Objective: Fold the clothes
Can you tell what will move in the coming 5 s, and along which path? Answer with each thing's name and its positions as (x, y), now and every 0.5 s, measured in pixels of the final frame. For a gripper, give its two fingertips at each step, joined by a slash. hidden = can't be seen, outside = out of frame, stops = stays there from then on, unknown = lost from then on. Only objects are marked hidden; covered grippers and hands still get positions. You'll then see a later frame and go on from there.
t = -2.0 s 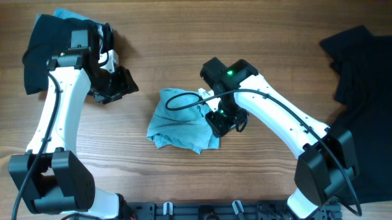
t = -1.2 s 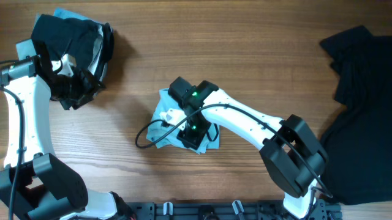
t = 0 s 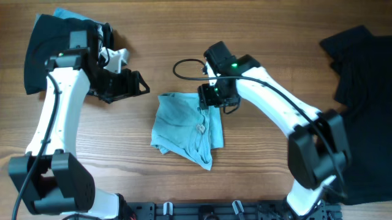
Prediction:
light blue shirt: (187, 126) (188, 125) (189, 123) (189, 123) (188, 123) (187, 121) (187, 118) (186, 114) (185, 119) stops
robot's left gripper: (131, 95)/(148, 91) (132, 95)/(149, 91) (131, 94)/(150, 90) (135, 89)/(152, 86) (159, 100)/(166, 101) (165, 83)/(172, 83) (137, 98)/(154, 92) (152, 118)/(161, 117) (150, 133)/(154, 132) (146, 109)/(158, 105) (162, 89)/(164, 90)
robot's right gripper: (198, 105)/(216, 104) (203, 105)/(204, 105) (211, 88)/(226, 87) (213, 114)/(222, 114) (212, 138)/(213, 138) (211, 137)/(212, 138) (208, 104)/(217, 105) (202, 91)/(207, 92) (206, 101)/(207, 101) stops

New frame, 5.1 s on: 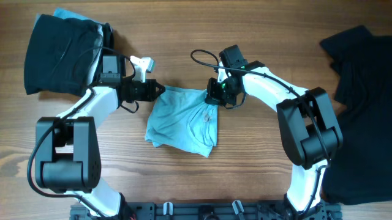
light blue shirt: (184, 120) (179, 112) (181, 112) (182, 112) (181, 109) (181, 108) (181, 107) (183, 106) (190, 98) (169, 85) (111, 53)
robot's left gripper: (164, 89)/(164, 89) (158, 71)/(167, 71) (158, 79)/(159, 79) (160, 113)/(160, 113) (148, 102)/(152, 101) (141, 106)/(162, 94) (150, 130)/(168, 114) (167, 117)/(180, 101) (187, 105)/(191, 100) (175, 94)/(175, 94) (105, 19)/(105, 19)
robot's right gripper: (206, 101)/(207, 101) (206, 101)/(207, 101) (210, 103)/(210, 103) (207, 90)/(207, 90) (207, 109)/(207, 109) (203, 101)/(206, 101) (207, 102)/(207, 102) (207, 106)/(207, 106) (207, 107)/(207, 107) (226, 105)/(226, 105) (232, 97)/(233, 97)

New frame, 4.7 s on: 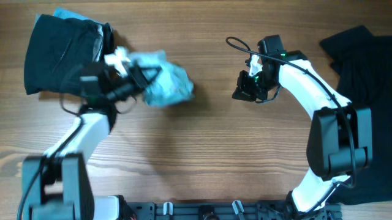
light blue shirt: (160, 79) (78, 35) (68, 54) (69, 62) stops
stack of folded dark clothes: (67, 53) (67, 53) (70, 56) (72, 61) stops
robot's left gripper: (158, 67)/(158, 67) (62, 8)/(62, 8) (74, 75)/(78, 53) (40, 83)/(44, 57) (35, 76)/(53, 55) (39, 91)/(82, 88) (36, 94)/(80, 90) stops
robot's right gripper: (233, 96)/(233, 96) (233, 99)/(233, 99) (233, 101)/(234, 101) (234, 101)/(234, 101) (242, 83)/(242, 83) (294, 95)/(335, 79) (297, 125)/(332, 113) (309, 115)/(350, 110) (285, 109)/(325, 101) (272, 115)/(308, 105) (266, 119)/(299, 109)

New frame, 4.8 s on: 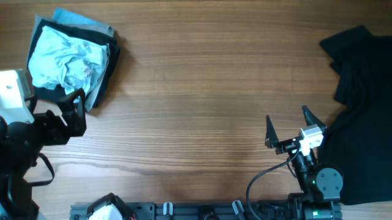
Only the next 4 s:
robot's left gripper: (36, 94)/(80, 90) (36, 94)/(80, 90) (48, 94)/(92, 93) (70, 72)/(116, 85) (100, 101)/(137, 112) (107, 110)/(141, 119) (109, 114)/(142, 121) stops

